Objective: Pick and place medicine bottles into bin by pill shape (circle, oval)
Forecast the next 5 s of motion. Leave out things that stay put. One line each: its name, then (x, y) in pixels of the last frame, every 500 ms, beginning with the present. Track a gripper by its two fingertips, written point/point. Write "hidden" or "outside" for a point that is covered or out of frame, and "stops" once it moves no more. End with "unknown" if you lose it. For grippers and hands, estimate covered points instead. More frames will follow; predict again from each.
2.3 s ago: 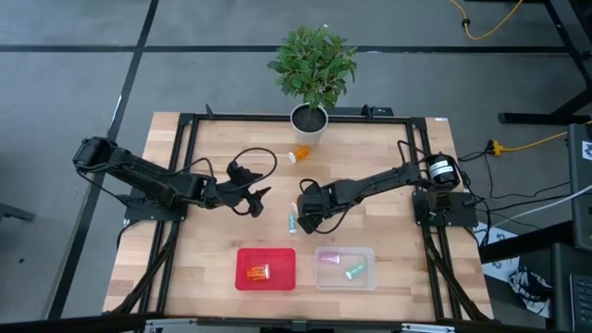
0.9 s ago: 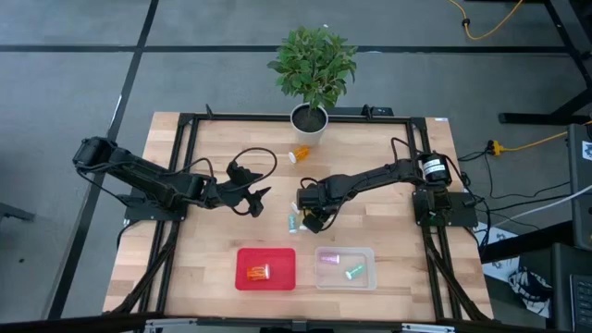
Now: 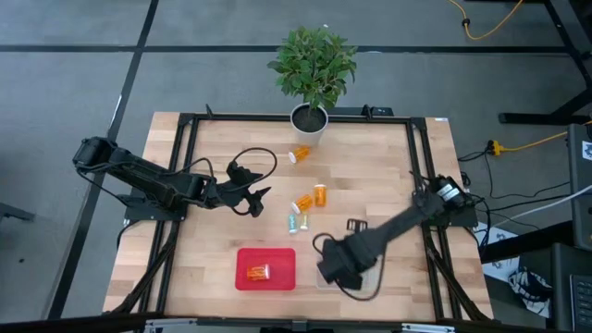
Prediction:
robot's right gripper: (350, 258)/(352, 250) (350, 260)/(351, 253) (349, 261)/(351, 248) (349, 261)/(351, 248) (321, 226)/(321, 213) (298, 213)/(305, 202) (300, 218)/(308, 210) (299, 221)/(308, 214) (306, 219)/(314, 212) (311, 220)/(318, 213) (313, 218)/(316, 214)

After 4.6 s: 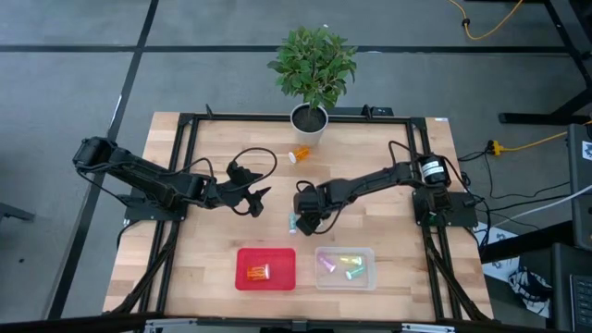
robot's right gripper: (311, 219)/(318, 212) (316, 219)/(319, 214) (323, 226)/(325, 220) (344, 266)/(344, 259) (342, 264)/(342, 257) (342, 265)/(342, 258) (343, 271)/(340, 255) (348, 262)/(345, 246) (364, 268)/(365, 253) (359, 264)/(359, 249) (344, 227)/(345, 213)

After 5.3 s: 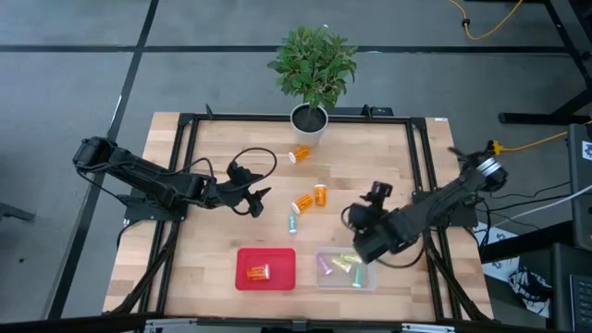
robot's left gripper: (263, 176)/(271, 187) (263, 176)/(271, 187) (263, 176)/(271, 187) (263, 176)/(271, 187) (263, 176)/(271, 187) (276, 182)/(281, 194) (293, 183)/(299, 195) (303, 186)/(309, 198) (313, 191)/(319, 204) (307, 190)/(316, 204) (301, 192)/(311, 206)
robot's right gripper: (357, 210)/(362, 197) (346, 217)/(348, 203) (351, 208)/(352, 194) (362, 202)/(362, 188) (364, 193)/(365, 180) (364, 182)/(367, 170) stops

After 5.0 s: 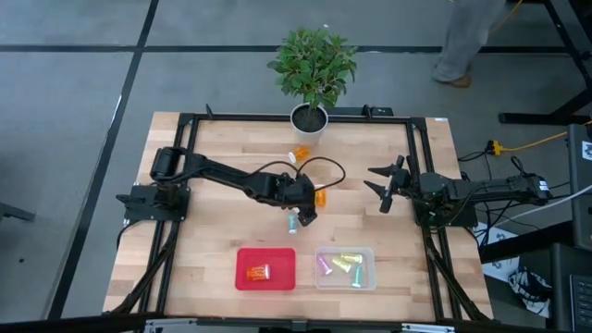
orange pill bottle: hidden hidden hidden hidden (280, 244) (278, 259) stops
robot's left gripper: (301, 192)/(311, 206) (299, 199)/(308, 212) (299, 198)/(306, 208) (290, 201)/(294, 209) (280, 240)/(282, 251) (279, 250)/(279, 261) (279, 246)/(279, 262) (277, 236)/(274, 251) (278, 236)/(275, 251) (277, 226)/(273, 242) (263, 199)/(260, 214)

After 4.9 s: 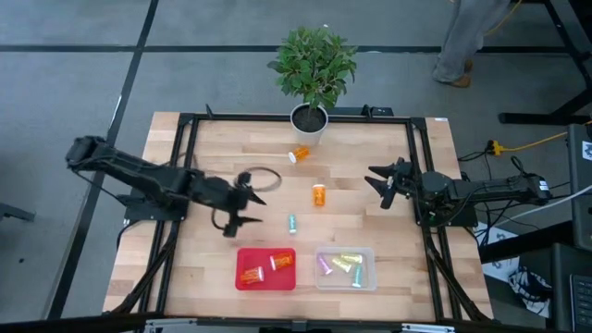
robot's left gripper: (266, 205)/(263, 220) (248, 189)/(247, 203) stops
robot's right gripper: (365, 177)/(369, 168) (365, 175)/(368, 167) (357, 171)/(360, 159) (314, 167)/(315, 154) (302, 161)/(299, 149) (300, 159)/(297, 148) (299, 160)/(296, 149) (301, 165)/(295, 155) (300, 165)/(294, 155) stops

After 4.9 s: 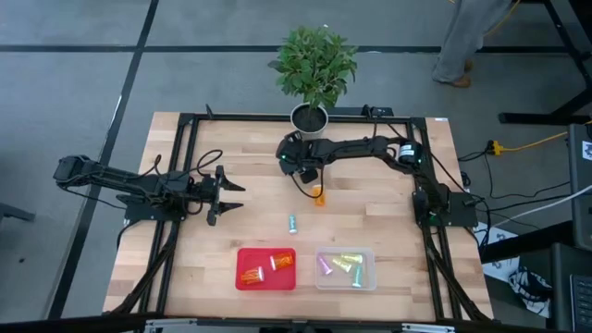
orange pill bottle: hidden hidden hidden hidden (281, 220) (277, 232) (271, 253) (265, 273) stops
robot's right gripper: (298, 160)/(294, 150) (303, 170)/(298, 160) (294, 194)/(290, 183) (290, 195)/(288, 185) (289, 204)/(288, 195) (281, 271)/(273, 262) (271, 279)/(264, 267) (268, 280)/(258, 263) (276, 276)/(267, 258) (312, 225)/(308, 206) (311, 188)/(310, 169)

